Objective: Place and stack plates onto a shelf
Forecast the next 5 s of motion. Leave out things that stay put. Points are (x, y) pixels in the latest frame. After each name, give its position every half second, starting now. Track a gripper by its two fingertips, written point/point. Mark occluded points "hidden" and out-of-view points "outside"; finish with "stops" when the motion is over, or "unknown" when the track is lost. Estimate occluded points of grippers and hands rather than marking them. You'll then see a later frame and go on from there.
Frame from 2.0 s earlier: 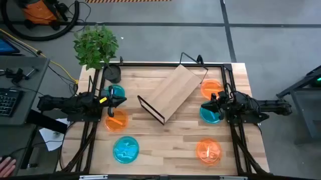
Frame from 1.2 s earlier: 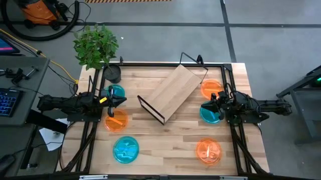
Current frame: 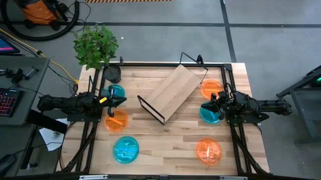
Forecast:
orange plastic plate: (212, 89) (212, 89) (212, 89) (212, 89) (212, 89) (212, 89) (212, 90) (215, 92) (218, 93) hidden hidden
robot's right gripper: (202, 107)/(202, 107) (202, 107)/(202, 107) (202, 106)/(202, 106) (209, 86)/(209, 86) (204, 95)/(208, 94) (202, 99)/(207, 98) (202, 96)/(207, 94) (204, 95)/(206, 94) (209, 96)/(209, 96) (203, 98)/(203, 98) (197, 98)/(197, 98)

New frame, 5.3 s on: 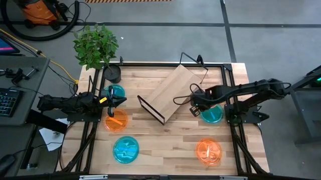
orange plastic plate: hidden hidden hidden (214, 98) (196, 87) (182, 78) (184, 78) (186, 78) (187, 78) stops
robot's right gripper: (199, 108)/(200, 107) (194, 106)/(199, 103) (197, 104)/(201, 101) (204, 102)/(204, 102) (199, 95)/(199, 95) (180, 85)/(180, 85) (183, 83)/(183, 83) (181, 85)/(181, 85) (182, 88)/(183, 85) (182, 92)/(185, 87) (198, 115)/(203, 113)

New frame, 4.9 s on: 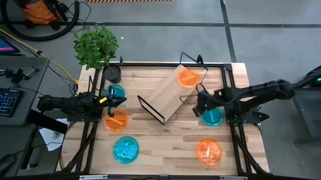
blue plastic plate: (212, 114) (212, 115) (212, 115) (210, 114) (208, 114) (208, 114) (209, 114) (211, 113) (212, 111) (208, 110) (204, 109)
robot's right gripper: (196, 109)/(201, 107) (199, 118)/(204, 116) (202, 117)/(203, 117) (201, 114)/(201, 114) (198, 107)/(198, 107) (196, 108)/(201, 109) (197, 107)/(201, 108) (199, 108)/(203, 109) (204, 108)/(204, 108) (197, 105)/(197, 105) (198, 104)/(198, 104)

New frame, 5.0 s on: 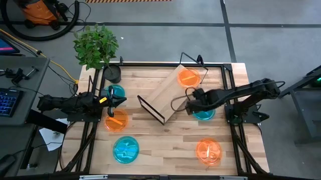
blue plastic plate: (204, 109) (203, 109) (203, 109) (202, 108) (200, 110) (194, 111) (182, 103) (171, 96) (169, 95) stops
robot's right gripper: (198, 105)/(198, 105) (207, 121)/(210, 122) (211, 114)/(216, 115) (212, 112)/(214, 112) (211, 109)/(211, 109) (205, 113)/(205, 113) (194, 97)/(194, 97) (181, 95)/(181, 95) (179, 96)/(179, 96) (178, 92)/(181, 94) (182, 81)/(185, 81)

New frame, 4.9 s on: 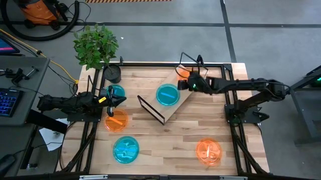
robot's left gripper: (126, 98)/(126, 98) (126, 98)/(126, 98) (126, 98)/(126, 98) (126, 98)/(126, 98) (126, 98)/(126, 98) (126, 98)/(126, 98) (125, 95)/(125, 95) (125, 94)/(125, 94) (127, 94)/(127, 94) (121, 87)/(121, 87) (119, 93)/(121, 94)
robot's right gripper: (179, 83)/(183, 83) (185, 81)/(185, 81) (189, 78)/(189, 78) (188, 80)/(188, 80) (183, 83)/(183, 83) (185, 80)/(185, 80) (191, 83)/(191, 83) (190, 98)/(190, 98) (191, 94)/(191, 94) stops

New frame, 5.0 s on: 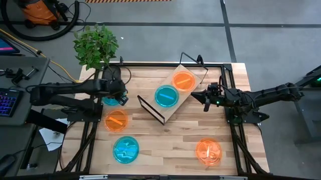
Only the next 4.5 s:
blue plastic plate: (113, 95) (113, 95) (113, 95) (113, 95) (114, 95) (117, 92) (132, 81) (147, 69) (169, 83) (171, 93)
robot's left gripper: (119, 93)/(121, 94) (118, 95)/(122, 99) (119, 96)/(124, 100) (119, 97)/(123, 100) (122, 98)/(122, 98) (125, 96)/(125, 96) (131, 88)/(131, 88) (149, 77)/(149, 77) (166, 93)/(166, 93) (167, 99)/(167, 99)

